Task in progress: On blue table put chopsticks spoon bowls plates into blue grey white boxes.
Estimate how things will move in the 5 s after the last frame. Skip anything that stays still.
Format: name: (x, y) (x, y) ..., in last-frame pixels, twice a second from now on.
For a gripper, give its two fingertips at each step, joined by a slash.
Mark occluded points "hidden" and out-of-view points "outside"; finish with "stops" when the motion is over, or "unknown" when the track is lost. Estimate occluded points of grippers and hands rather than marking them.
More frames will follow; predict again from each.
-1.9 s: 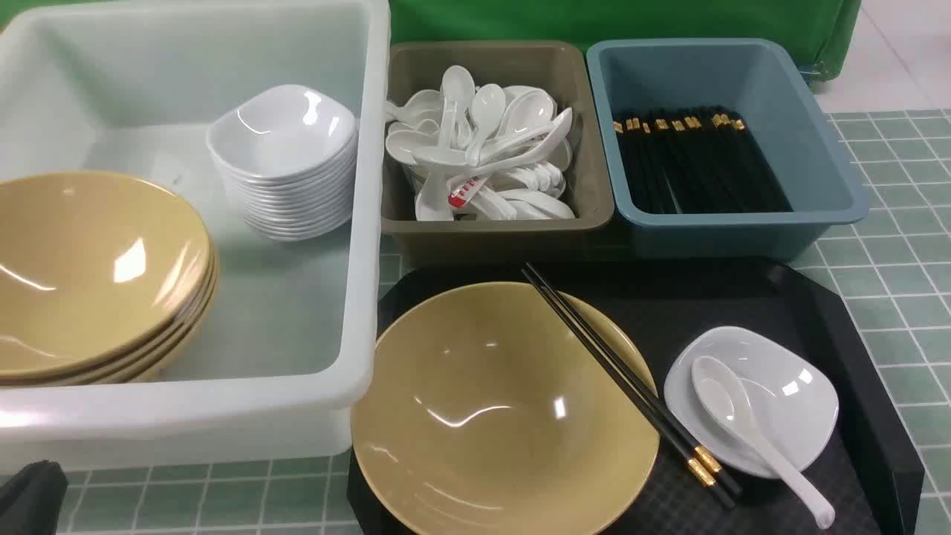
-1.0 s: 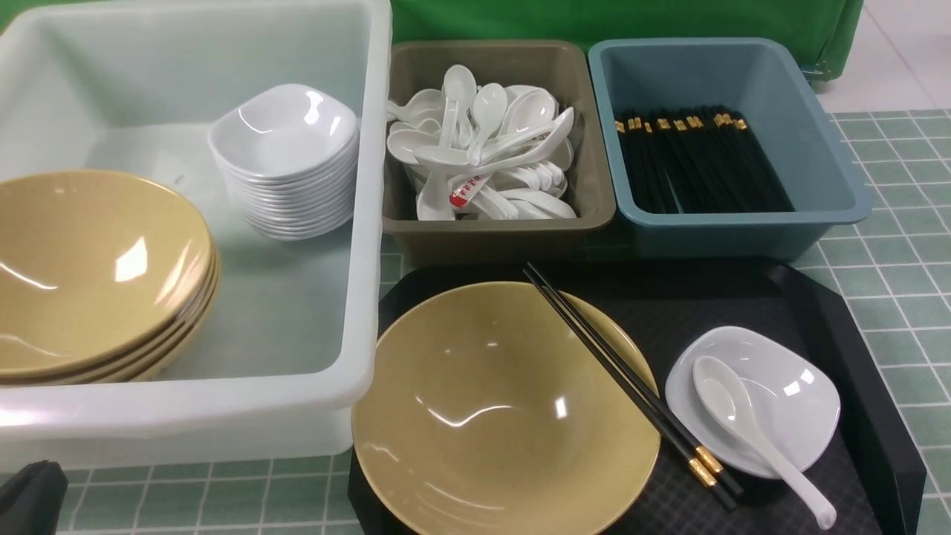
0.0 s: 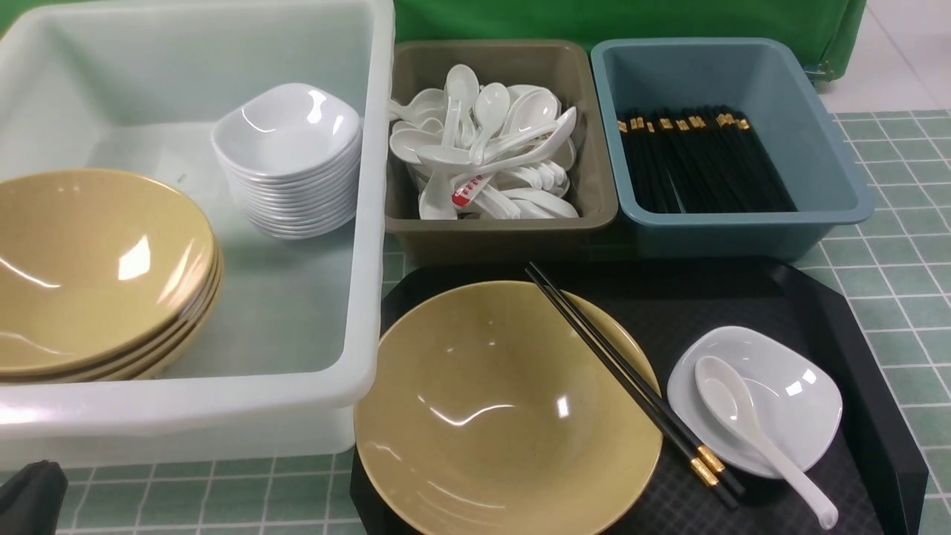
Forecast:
black chopsticks with gold bands: (635, 385) (635, 385) (635, 385) (635, 385) (635, 385) (635, 385) (632, 386) (654, 239) (668, 192) (679, 179) (689, 166)
robot's left gripper: (46, 477)/(46, 477) (77, 464)/(77, 464) (101, 433)/(101, 433) (50, 321)/(50, 321) (299, 320)/(299, 320) (377, 334)/(377, 334) (365, 323)/(365, 323) (421, 245)/(421, 245) (559, 2)/(559, 2) (540, 49)/(540, 49) (556, 216)/(556, 216)
robot's right gripper: outside outside outside outside (745, 353)/(748, 349) (594, 374)/(631, 337) (583, 387)/(614, 354) (603, 274)/(616, 262) (700, 45)/(716, 44) (701, 151)/(744, 142) (750, 281)/(803, 253)

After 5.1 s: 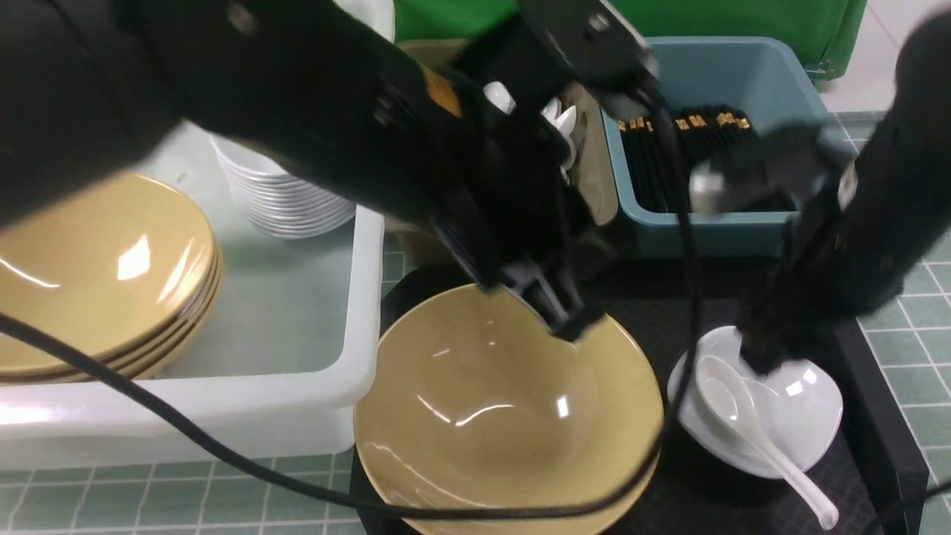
white soup spoon: (758, 435) (758, 435) (767, 427) (721, 181) (579, 118) (461, 71) (450, 83) (450, 83) hidden (450, 83) (450, 83)
large tan bowl: (508, 409) (508, 409) (508, 409) (508, 409) (508, 409) (508, 409) (508, 410) (489, 354) (439, 206) (155, 173) (104, 227)
robot's left gripper: (599, 249)/(599, 249) (650, 263)/(650, 263) (642, 259)/(642, 259) (324, 173)/(324, 173) (315, 311)/(315, 311) (377, 193)/(378, 194) (468, 249)/(500, 288) (489, 327)/(502, 341) (422, 130)/(424, 131) outside outside
robot's right gripper: (749, 361)/(801, 330) (715, 431)/(765, 404) (720, 431)/(755, 413) (665, 180)/(702, 160) (504, 43)/(537, 29) (537, 53)/(584, 27) (734, 186)/(737, 183) (758, 220)/(762, 217) (610, 136)/(613, 131) (390, 192)/(392, 185) (398, 188)/(400, 181)

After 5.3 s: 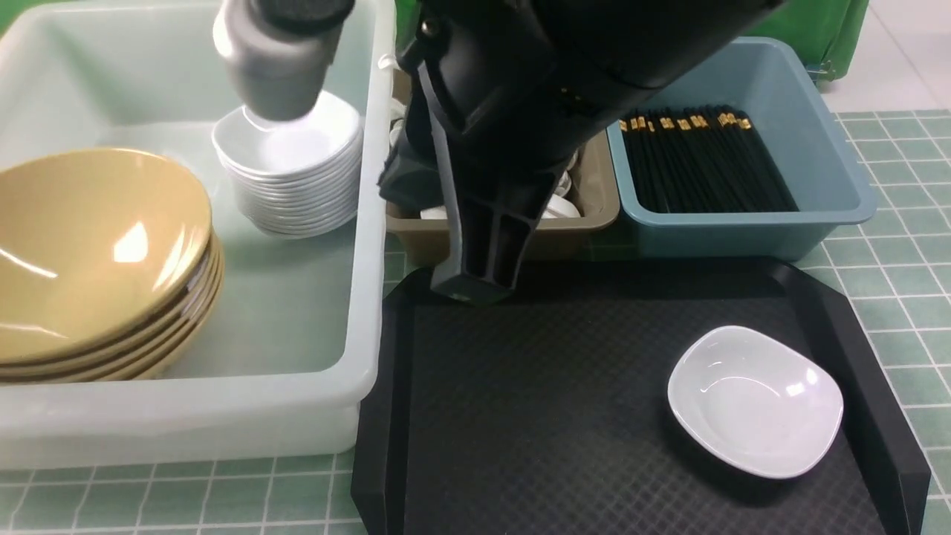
small white dish: (755, 401) (755, 401) (753, 402) (723, 366) (683, 317) (512, 227) (332, 133) (283, 116) (283, 125) stops
robot's left gripper: outside (232, 169)/(290, 178) (622, 327)/(670, 360) (689, 386)/(728, 412) (651, 278)/(652, 279) (230, 25)/(232, 26) (223, 71)/(225, 71) (206, 50)/(257, 65) outside (114, 215)/(115, 215) (24, 451)/(26, 451)
robot's right gripper: (404, 195)/(406, 188) (577, 201)/(580, 195) (911, 382)/(916, 377) outside (895, 293)/(900, 288) (508, 208)/(511, 201) (494, 236)/(497, 229) (511, 245)/(515, 238) (568, 221)/(572, 214) (771, 334)/(776, 326) (851, 352)/(856, 343)

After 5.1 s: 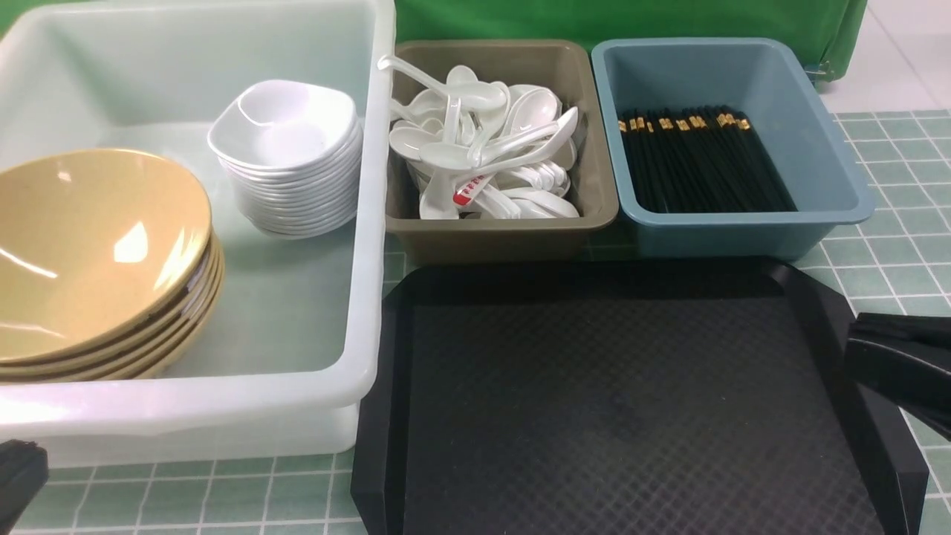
robot's left gripper: (22, 458)/(23, 459) (21, 457)/(22, 457) (20, 455)/(22, 456) (20, 455)/(21, 456) (19, 454)/(21, 455) (20, 454)/(21, 455) outside (39, 477)/(41, 477) stops
robot's right gripper: (851, 353)/(855, 344) (849, 359)/(854, 349) outside outside outside stops

